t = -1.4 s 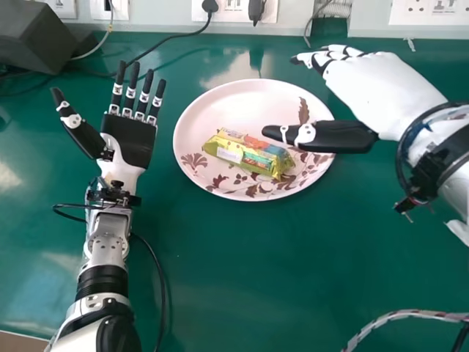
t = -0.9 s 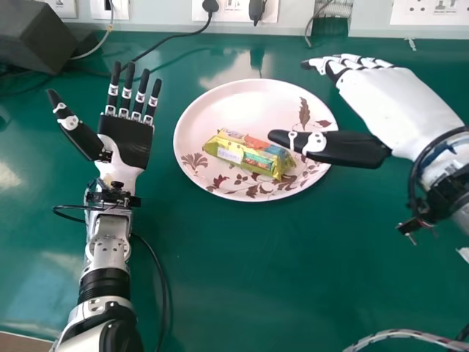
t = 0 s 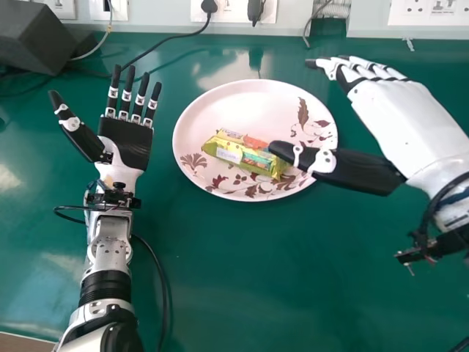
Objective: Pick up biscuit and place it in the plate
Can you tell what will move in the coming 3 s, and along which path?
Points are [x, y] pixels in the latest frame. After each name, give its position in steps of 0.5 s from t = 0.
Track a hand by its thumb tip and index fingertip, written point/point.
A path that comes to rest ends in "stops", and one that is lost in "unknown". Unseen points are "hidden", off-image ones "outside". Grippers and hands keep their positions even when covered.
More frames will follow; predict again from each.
left robot hand: [53, 93]/[117, 67] [54, 93]/[119, 67] [56, 93]/[121, 68] [58, 93]/[122, 69] [59, 93]/[123, 69] stops
right robot hand: [271, 147]/[308, 63] [303, 145]/[330, 65] [336, 144]/[352, 67] [368, 142]/[374, 68] [427, 138]/[406, 68] [468, 134]/[439, 70] [468, 132]/[454, 76]

